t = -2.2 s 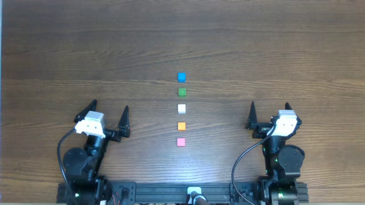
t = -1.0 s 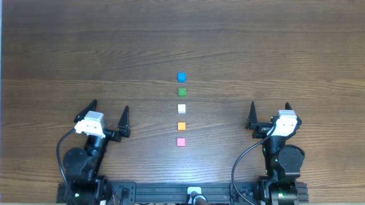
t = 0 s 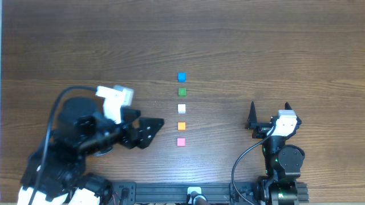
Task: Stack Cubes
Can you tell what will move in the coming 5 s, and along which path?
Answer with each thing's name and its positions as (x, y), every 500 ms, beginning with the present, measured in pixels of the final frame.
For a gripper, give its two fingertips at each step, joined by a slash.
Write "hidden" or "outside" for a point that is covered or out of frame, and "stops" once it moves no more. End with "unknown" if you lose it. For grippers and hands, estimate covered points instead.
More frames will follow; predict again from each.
left gripper: (163, 120)/(162, 124) (168, 129)/(179, 131) (172, 137)/(195, 139) (175, 143)/(192, 144) (177, 142)/(186, 142) (179, 133)/(187, 133) (180, 123)/(189, 123) (179, 107)/(188, 107) stops

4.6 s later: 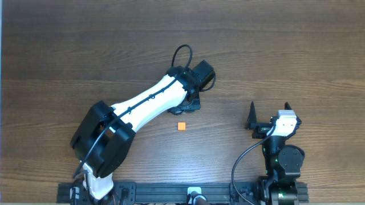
left gripper: (179, 105)/(187, 105) (178, 105)/(186, 105) (178, 106)/(186, 106) (177, 106)/(186, 106) (175, 115)/(190, 114) (174, 125)/(191, 124) (176, 127)/(188, 127) (177, 126)/(186, 126) (179, 121)/(188, 121) (180, 102)/(189, 102) (179, 101)/(188, 101)

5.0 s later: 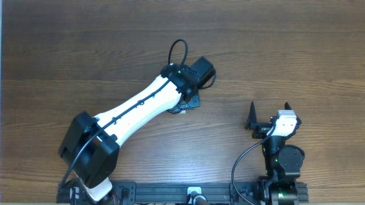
left gripper: (179, 101)/(188, 101) (179, 102)/(187, 102) (178, 102)/(187, 102) (178, 103)/(186, 103) (177, 104)/(186, 104) (176, 104)/(187, 104) (171, 97)/(193, 93) (138, 78)/(156, 85) (99, 58)/(108, 79) (90, 69)/(105, 86) (90, 87)/(115, 96)

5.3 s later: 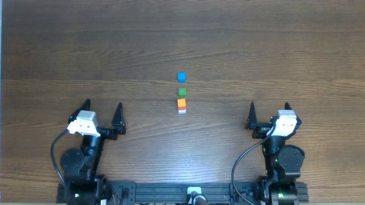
right gripper: (253, 101)/(287, 102) (253, 101)/(287, 102) (253, 101)/(287, 102) (254, 96)/(288, 97) (232, 77)/(267, 78) (204, 78)/(239, 79) (178, 85)/(210, 85) (170, 89)/(196, 89) (175, 91)/(190, 91) (177, 92)/(187, 92) (177, 86)/(186, 86)

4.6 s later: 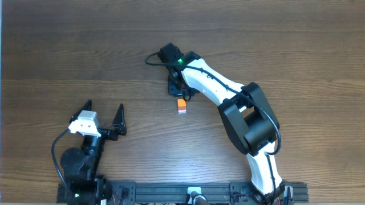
right gripper: (178, 92)/(186, 92) (177, 85)/(186, 85) (176, 84)/(185, 84) (176, 94)/(185, 94) (176, 99)/(186, 99) (177, 100)/(186, 100) (176, 100)/(187, 100) (171, 94)/(190, 94) (171, 82)/(191, 82) (172, 76)/(192, 76) (172, 76)/(192, 76)

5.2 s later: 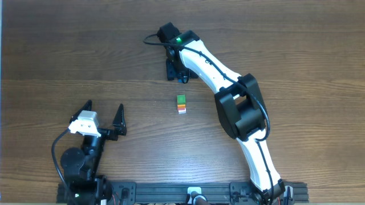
blue cube: (181, 77) (181, 77) hidden hidden hidden hidden hidden hidden hidden (181, 97) (181, 97)
right gripper: (172, 76)/(192, 76) (176, 77)/(188, 77) (177, 73)/(186, 73) (175, 76)/(184, 76) (175, 87)/(184, 87) (176, 95)/(185, 95) (176, 96)/(185, 96) (177, 97)/(186, 97) (176, 97)/(187, 97) (172, 93)/(192, 93) (168, 78)/(201, 79)

